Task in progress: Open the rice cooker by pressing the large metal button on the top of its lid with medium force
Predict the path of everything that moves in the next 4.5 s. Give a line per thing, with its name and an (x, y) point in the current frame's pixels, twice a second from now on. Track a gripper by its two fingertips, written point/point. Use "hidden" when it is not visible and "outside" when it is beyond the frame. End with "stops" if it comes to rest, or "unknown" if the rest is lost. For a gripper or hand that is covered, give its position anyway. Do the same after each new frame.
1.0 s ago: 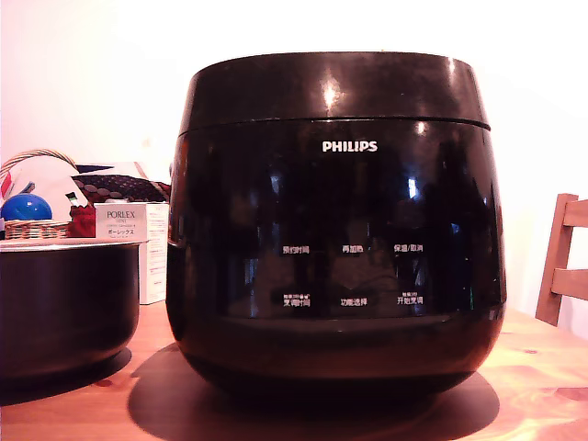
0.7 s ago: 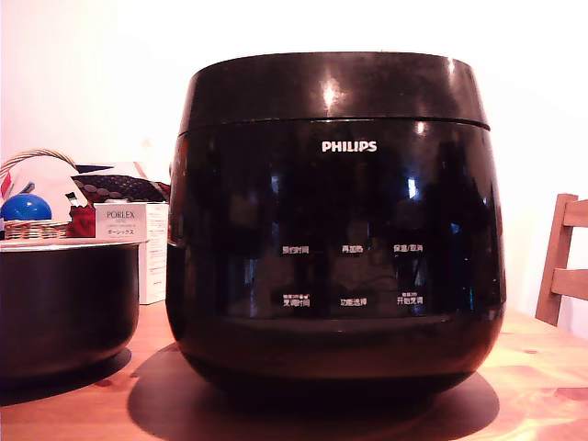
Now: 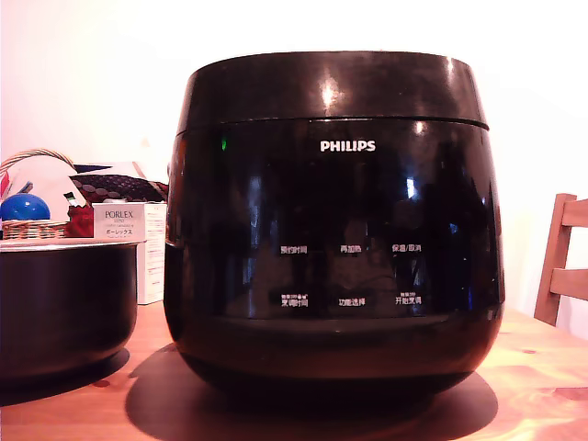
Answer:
black rice cooker lid: (334, 88) (334, 88) (334, 88) (334, 88) (334, 88) (334, 88) (334, 88) (334, 88) (334, 79) (331, 53)
black robot gripper: outside outside (231, 12)/(231, 3) (317, 19)/(319, 6) (342, 62)/(345, 56) (340, 64)/(343, 57) (342, 65)/(346, 58) (347, 65)/(351, 59) (341, 51)/(345, 45) outside

